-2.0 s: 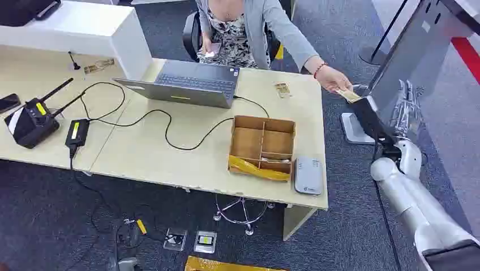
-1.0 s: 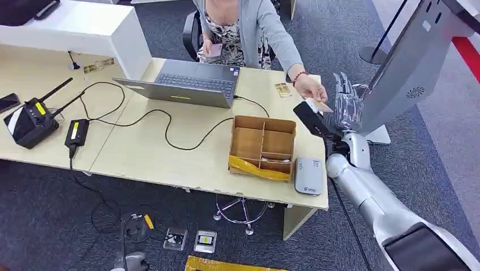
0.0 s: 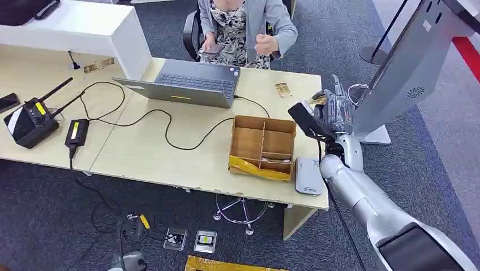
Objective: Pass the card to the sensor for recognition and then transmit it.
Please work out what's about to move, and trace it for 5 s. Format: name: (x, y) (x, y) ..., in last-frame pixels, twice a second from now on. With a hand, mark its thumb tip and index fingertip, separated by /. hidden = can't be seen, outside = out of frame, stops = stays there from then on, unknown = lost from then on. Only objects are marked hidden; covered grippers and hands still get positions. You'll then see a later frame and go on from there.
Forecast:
gold card: (319, 100) (325, 115) (336, 135) (330, 150) (327, 168) (326, 178) (325, 172) (324, 153) (322, 135) (316, 119) (311, 102)
robot hand: (319, 104)/(315, 97) (325, 119)/(322, 112) (335, 138)/(331, 131) (331, 153)/(327, 146) (328, 171)/(323, 163) (327, 181)/(321, 173) (326, 175)/(319, 168) (324, 157)/(317, 149) (321, 139)/(315, 131) (316, 123)/(309, 115) (310, 107)/(303, 99)
human hand on the right: (258, 38)/(257, 46) (215, 43)/(209, 52) (212, 46)/(206, 53) (212, 46)/(206, 53) (213, 46)/(206, 53) (212, 47)/(206, 54) (212, 47)/(207, 54) (214, 47)/(210, 55) (219, 46)/(216, 55) (234, 46)/(229, 56) (248, 45)/(242, 56)

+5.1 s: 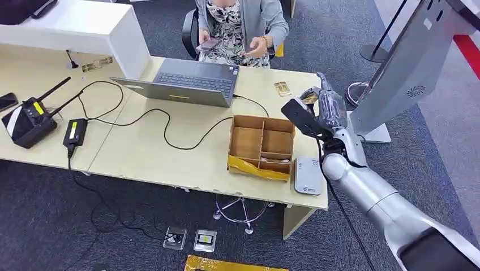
gold card: (310, 99) (293, 95) (277, 90) (263, 87) stops
robot hand: (309, 103)/(302, 96) (299, 105)/(299, 87) (289, 106)/(295, 78) (284, 106)/(297, 73) (299, 122)/(321, 93) (298, 159)/(324, 122) (280, 177)/(300, 139) (265, 181)/(277, 144) (263, 178)/(272, 141) (270, 171)/(280, 133) (271, 169)/(281, 132)
human hand on the right: (251, 45)/(245, 56) (256, 57)/(254, 65) (261, 68)/(263, 74) (262, 73)/(268, 77) (238, 53)/(240, 61) (216, 43)/(211, 52) stops

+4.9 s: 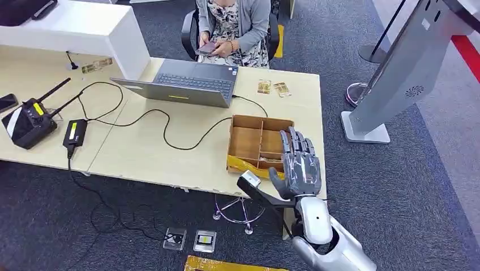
robot hand: (271, 168)/(282, 131) (270, 172)/(279, 136) (268, 173)/(276, 138) (266, 172)/(272, 138) (266, 171)/(274, 138) (272, 169)/(281, 141) (277, 165)/(282, 148) (281, 162)/(285, 143) (285, 157)/(291, 130) (302, 145)/(308, 111) (314, 125)/(320, 88)
human hand on the right: (215, 45)/(211, 54) (214, 44)/(211, 53) (214, 44)/(211, 53) (214, 45)/(211, 54) (215, 45)/(211, 54) (215, 44)/(211, 53) (215, 44)/(211, 53) (216, 45)/(211, 54) (216, 46)/(212, 55) (217, 46)/(212, 55) (235, 53)/(233, 62)

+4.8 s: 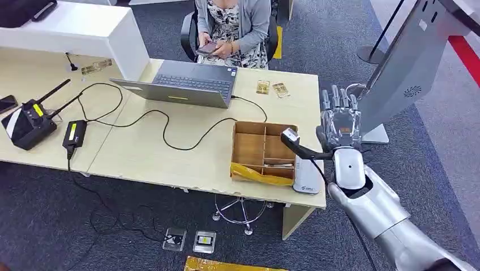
robot hand: (318, 127)/(324, 91) (307, 123)/(314, 83) (292, 143)/(300, 101) (279, 162)/(288, 119) (271, 175)/(283, 133) (272, 185)/(272, 147) (264, 184)/(265, 146) (261, 184)/(263, 146) (265, 182)/(268, 146) (270, 178)/(273, 148) (274, 173)/(277, 153)
human hand on the right: (216, 46)/(212, 55) (264, 63)/(264, 74) (249, 67)/(259, 82) (237, 71)/(254, 87) (238, 71)/(249, 85) stops

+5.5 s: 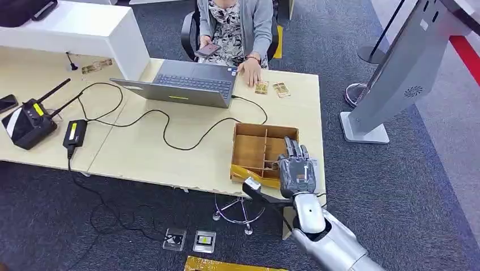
gold card: (278, 164) (279, 165) (282, 146) (285, 127) (288, 111) (287, 106) (286, 106) (286, 106) (285, 106) (286, 105) (281, 89)
robot hand: (277, 169)/(281, 157) (278, 170)/(281, 158) (283, 150)/(283, 139) (287, 130)/(285, 120) (290, 113)/(286, 104) (290, 109)/(285, 102) (289, 109)/(285, 101) (288, 109)/(285, 101) (287, 109)/(284, 100) (287, 109)/(284, 100) (272, 112)/(285, 93)
human hand on the right: (238, 70)/(248, 85) (238, 70)/(248, 85) (241, 68)/(250, 83) (244, 66)/(251, 81) (246, 65)/(252, 80) (244, 66)/(248, 83) (254, 75)/(258, 88) (267, 86)/(272, 93) (280, 97)/(286, 98) (281, 96)/(289, 97) (283, 88)/(289, 89)

